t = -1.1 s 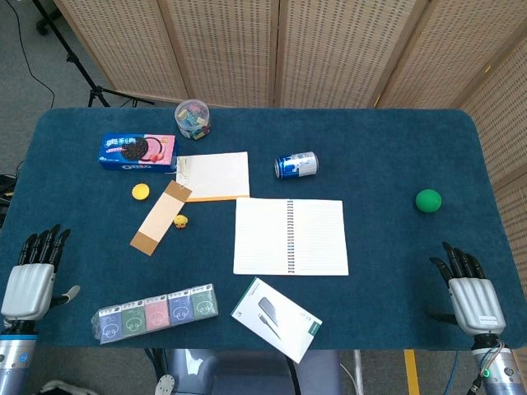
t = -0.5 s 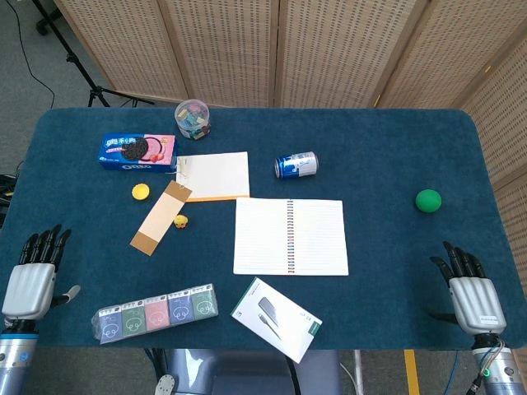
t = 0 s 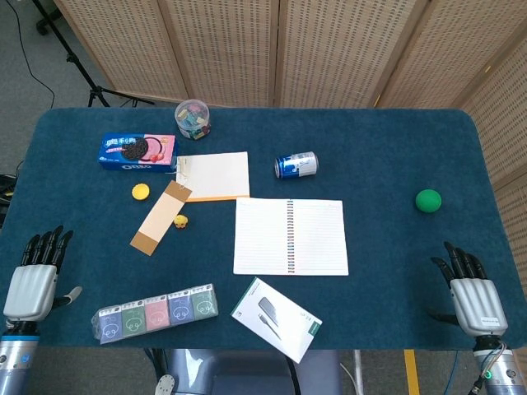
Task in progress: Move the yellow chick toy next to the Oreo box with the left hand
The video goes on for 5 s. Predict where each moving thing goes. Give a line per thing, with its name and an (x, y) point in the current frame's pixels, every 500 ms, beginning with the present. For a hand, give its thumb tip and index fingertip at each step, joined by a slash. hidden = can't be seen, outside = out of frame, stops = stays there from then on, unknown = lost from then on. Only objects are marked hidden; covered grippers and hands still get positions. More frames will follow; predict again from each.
yellow chick toy: (180, 221) (180, 221) (180, 221) (180, 221) (180, 221) (180, 221) (180, 221) (180, 221) (168, 213) (137, 193) (124, 188)
left robot hand: (80, 288)/(72, 231) (84, 284)/(75, 226) (110, 254)/(109, 218) (139, 232)/(141, 205) (165, 228)/(167, 205) (174, 226)/(176, 205) (177, 226)/(180, 209) (179, 228)/(181, 213) (167, 220)/(168, 205) (137, 201)/(137, 184) (123, 194)/(123, 179)

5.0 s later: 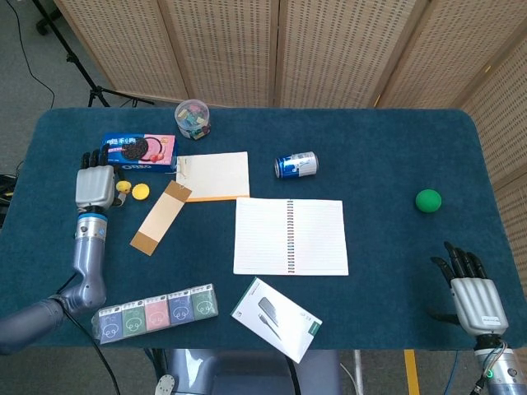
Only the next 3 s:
yellow chick toy: (124, 188) (129, 190) (135, 188) (138, 189) stops
left robot hand: (123, 194)/(123, 179) (129, 197)/(128, 183) (135, 195)/(135, 181) (138, 195)/(137, 179) (140, 200)/(136, 173) (141, 202)/(135, 159) (91, 266)/(86, 210)

